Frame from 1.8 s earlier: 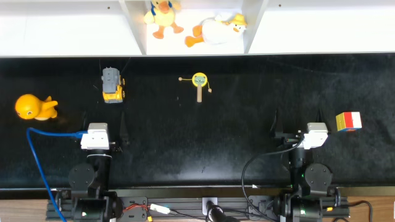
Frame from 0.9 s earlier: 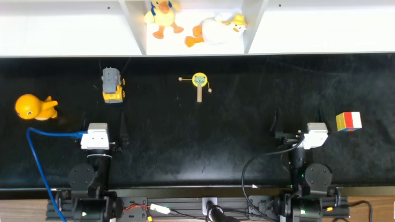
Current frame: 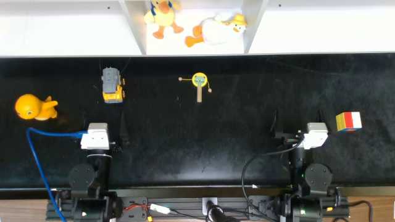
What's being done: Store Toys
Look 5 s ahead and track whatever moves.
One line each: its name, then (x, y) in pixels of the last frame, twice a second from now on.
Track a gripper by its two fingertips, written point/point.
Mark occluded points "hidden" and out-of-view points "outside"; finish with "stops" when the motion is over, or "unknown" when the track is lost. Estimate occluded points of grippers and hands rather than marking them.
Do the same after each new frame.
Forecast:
robot's left gripper: (88, 112)/(123, 113) (88, 112)/(123, 113) (72, 122)/(107, 115) (29, 121)/(70, 104) (16, 112)/(55, 90) outside/(29, 102) outside/(28, 96) (13, 116)/(44, 99) (20, 116)/(51, 102) (17, 121)/(44, 109) (18, 113)/(39, 105)

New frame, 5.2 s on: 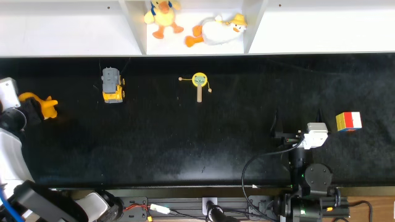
yellow rubber duck: (36, 106) (36, 105) (31, 95) (32, 70) (35, 53) (37, 47) (37, 43) (37, 38) (35, 33) stops
robot's left gripper: (21, 111)/(38, 104) (28, 107)/(33, 105) (31, 103)/(34, 101) (15, 74)/(18, 73) (30, 56)/(33, 55) (29, 53)/(32, 52) (27, 44)/(29, 43) (28, 42)/(30, 41) (26, 38)/(28, 37) (31, 43)/(33, 42) (26, 42)/(28, 41)

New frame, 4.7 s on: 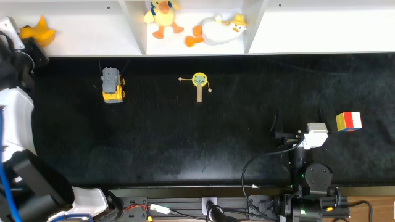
yellow rubber duck: (35, 35) (35, 33) (35, 31) (35, 30) (36, 28) (36, 27) stops
robot's left gripper: (29, 43)/(32, 42) (26, 42)/(28, 41) (27, 33)/(29, 33) (23, 36)/(39, 30) (20, 34)/(40, 27) (18, 30)/(40, 22) (14, 32)/(45, 21) (6, 43)/(41, 33) (5, 68)/(44, 56) (60, 87)/(97, 82) (92, 92)/(124, 87)

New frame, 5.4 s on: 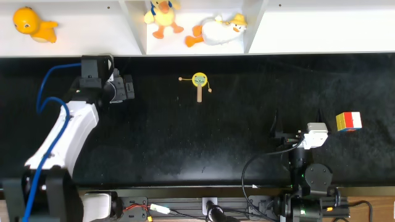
grey and yellow toy truck: (113, 85) (113, 85) (113, 85) (113, 85) (111, 83) (104, 64) (101, 49) (102, 36) (101, 33) (99, 30) (100, 28)
robot's left gripper: (100, 87)/(129, 83) (103, 88)/(132, 85) (103, 88)/(125, 85) (106, 87)/(124, 85) (105, 90)/(123, 88) (94, 70)/(114, 68) (93, 49)/(113, 49) (92, 36)/(112, 36) (87, 31)/(107, 31) (90, 27)/(110, 28) (90, 25)/(109, 26)

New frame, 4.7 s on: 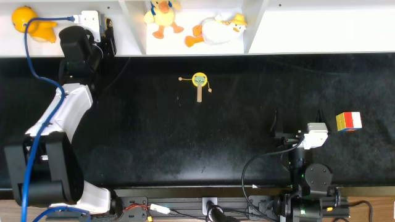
robot's left gripper: (91, 28)/(110, 28) (91, 27)/(111, 27) (92, 29)/(111, 29) (92, 28)/(114, 29) (87, 27)/(118, 28) (90, 25)/(122, 27) (88, 45)/(124, 48) (69, 81)/(110, 80) (68, 93)/(108, 91) (56, 115)/(97, 108) (71, 122)/(105, 114)

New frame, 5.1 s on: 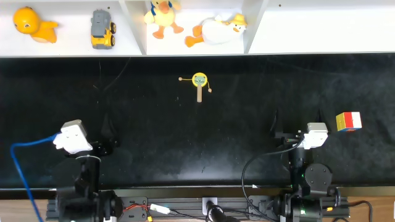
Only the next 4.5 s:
robot's right gripper: (278, 110)/(313, 110) (278, 110)/(313, 110) (278, 110)/(313, 110) (278, 110)/(313, 110) (278, 110)/(313, 110) (273, 110)/(298, 111) (256, 118)/(274, 116) (247, 109)/(272, 105) (217, 100)/(243, 89) (195, 110)/(220, 97)

